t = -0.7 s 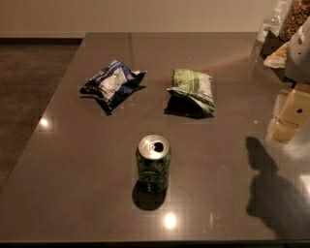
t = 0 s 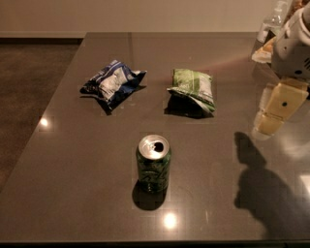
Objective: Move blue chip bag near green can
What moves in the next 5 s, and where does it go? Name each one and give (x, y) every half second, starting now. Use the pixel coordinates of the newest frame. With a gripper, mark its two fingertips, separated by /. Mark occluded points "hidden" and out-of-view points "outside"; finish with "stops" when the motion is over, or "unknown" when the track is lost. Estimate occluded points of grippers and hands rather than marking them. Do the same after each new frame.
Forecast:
blue chip bag: (112, 84) (112, 84) (112, 84) (112, 84) (112, 84) (112, 84) (112, 84) (114, 85) (115, 86) (121, 88) (127, 92)
robot gripper: (259, 138)/(262, 108) (223, 116)/(224, 90) (187, 95)/(186, 71) (164, 89)/(162, 67) (145, 91)/(142, 69) (131, 95)/(126, 73) (123, 96)/(116, 76) (121, 93)/(116, 78) (119, 90)/(116, 80) (124, 87)/(121, 79) (132, 88)/(128, 80)

